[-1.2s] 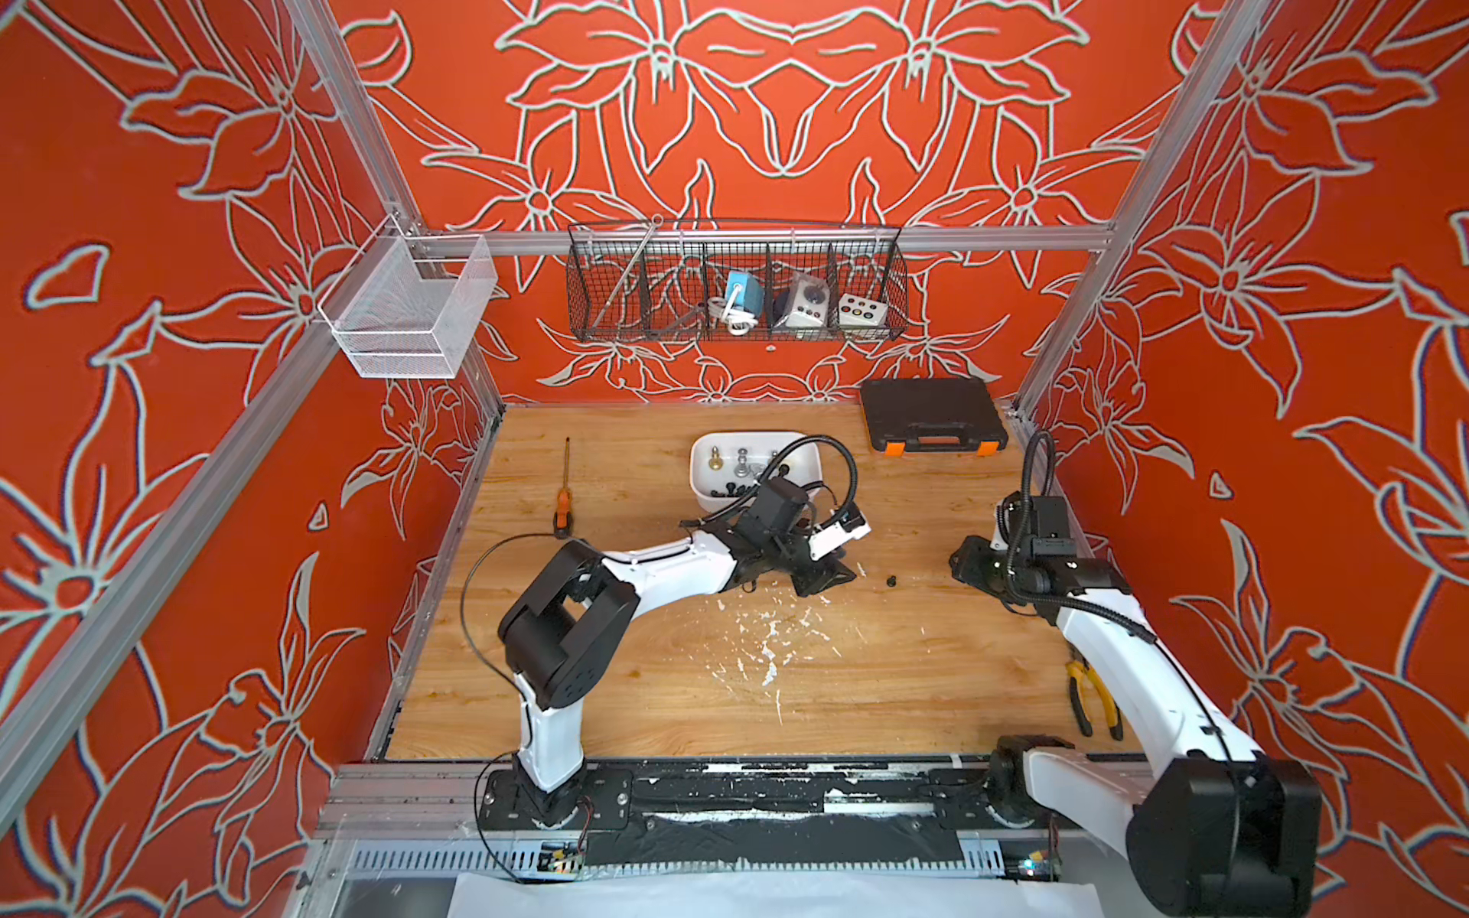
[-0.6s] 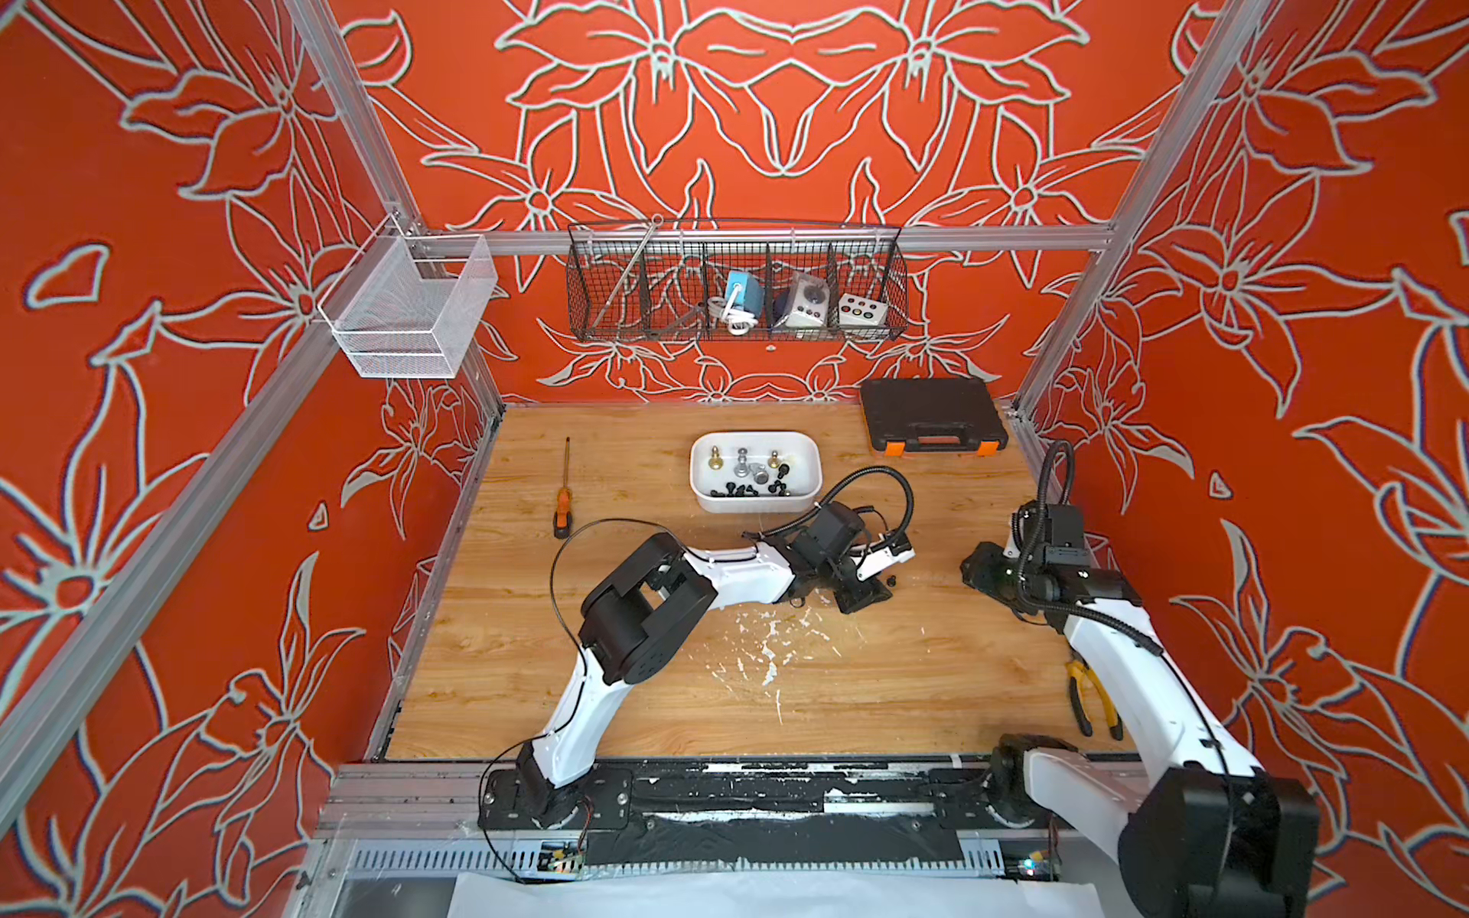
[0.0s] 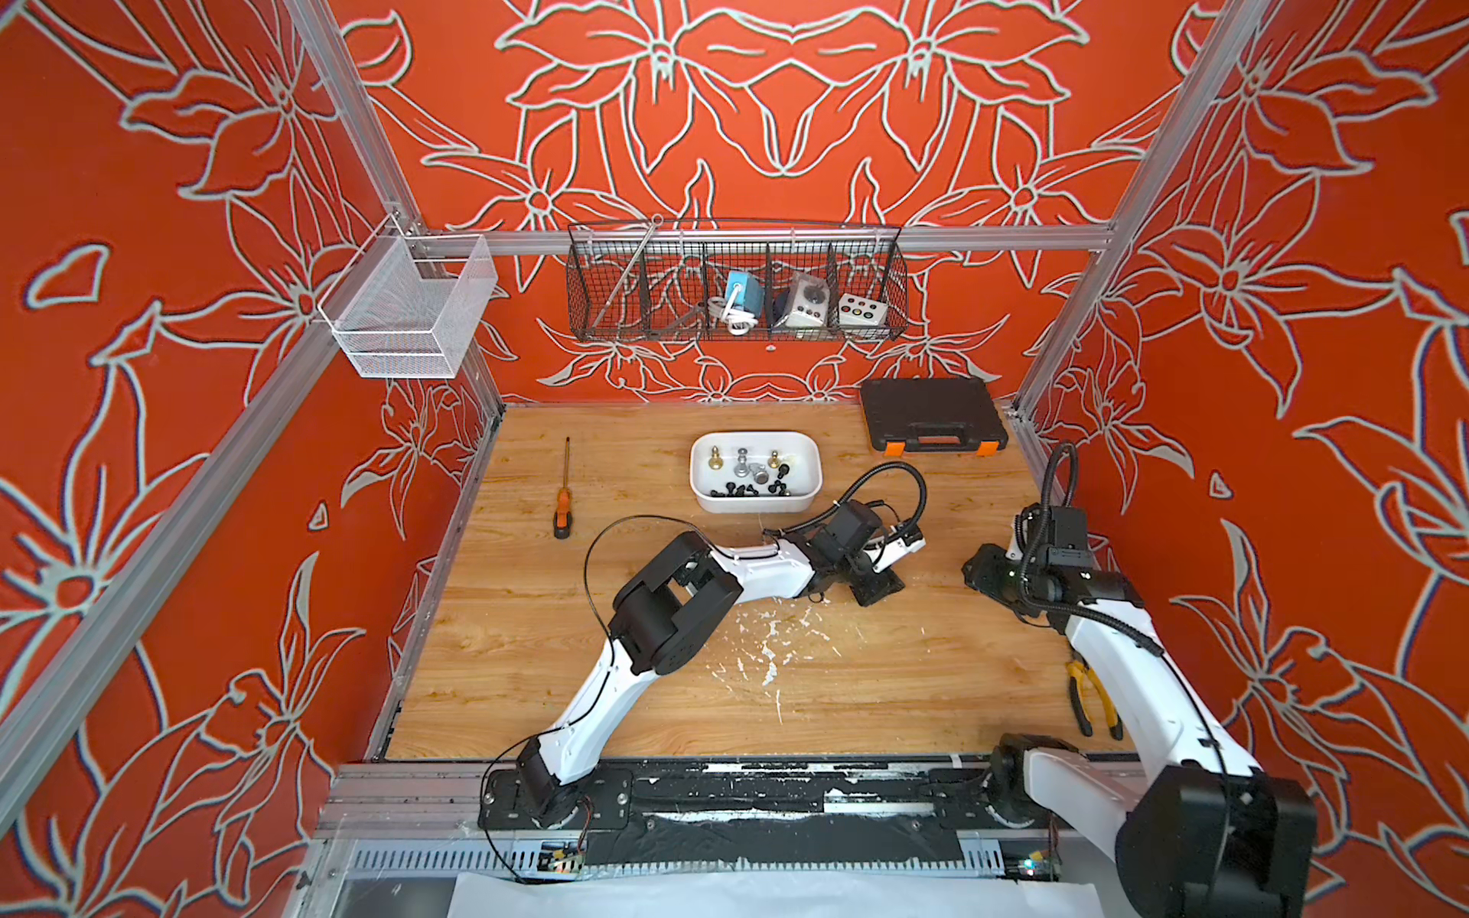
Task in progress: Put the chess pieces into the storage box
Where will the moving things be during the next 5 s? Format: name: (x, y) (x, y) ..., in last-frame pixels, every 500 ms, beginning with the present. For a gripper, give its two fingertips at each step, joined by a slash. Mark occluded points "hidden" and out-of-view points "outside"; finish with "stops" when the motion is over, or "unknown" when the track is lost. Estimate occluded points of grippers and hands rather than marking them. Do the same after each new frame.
robot's left gripper: (892, 569)/(904, 587) (896, 572)/(902, 583) (900, 579)/(901, 581) (844, 465)/(846, 467) (756, 461)/(759, 462) (734, 467)/(740, 469) (727, 465)/(736, 468) (690, 454)/(700, 457) (656, 478)/(672, 482) (637, 482)/(663, 487) (604, 500)/(655, 503)
robot's right gripper: (965, 568)/(990, 582) (965, 568)/(991, 582) (966, 569)/(992, 583) (967, 569)/(992, 583) (965, 570)/(990, 584) (962, 572)/(986, 586) (961, 572)/(986, 586) (962, 565)/(986, 578) (961, 544)/(986, 555) (955, 533)/(991, 548) (946, 521)/(997, 540)

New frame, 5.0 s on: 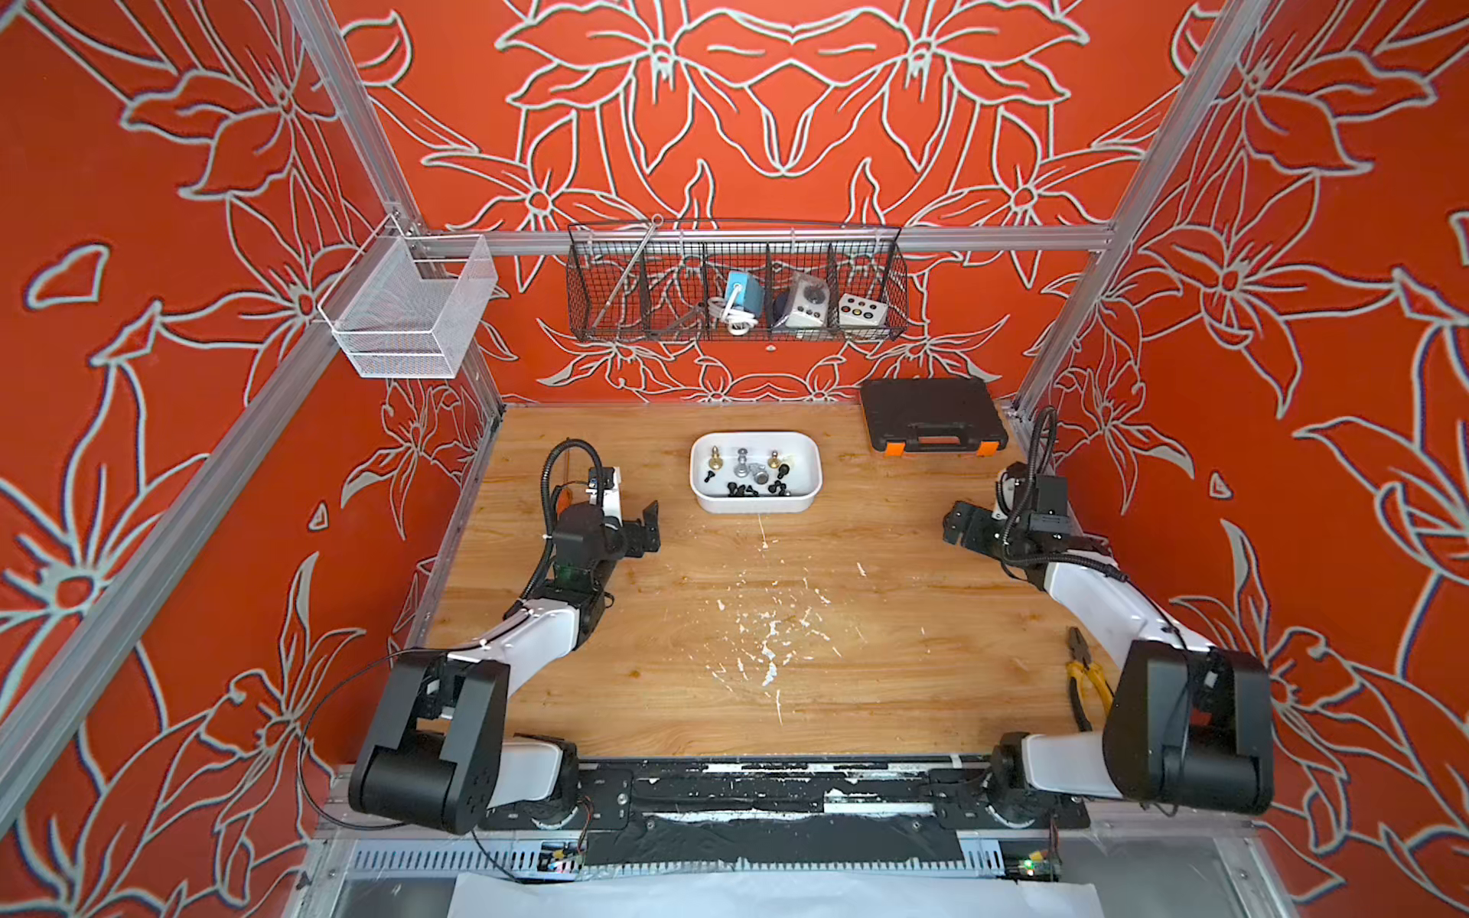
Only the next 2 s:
robot's left gripper: (602, 501)/(654, 504) (580, 514)/(633, 513) (572, 543)/(625, 539) stops

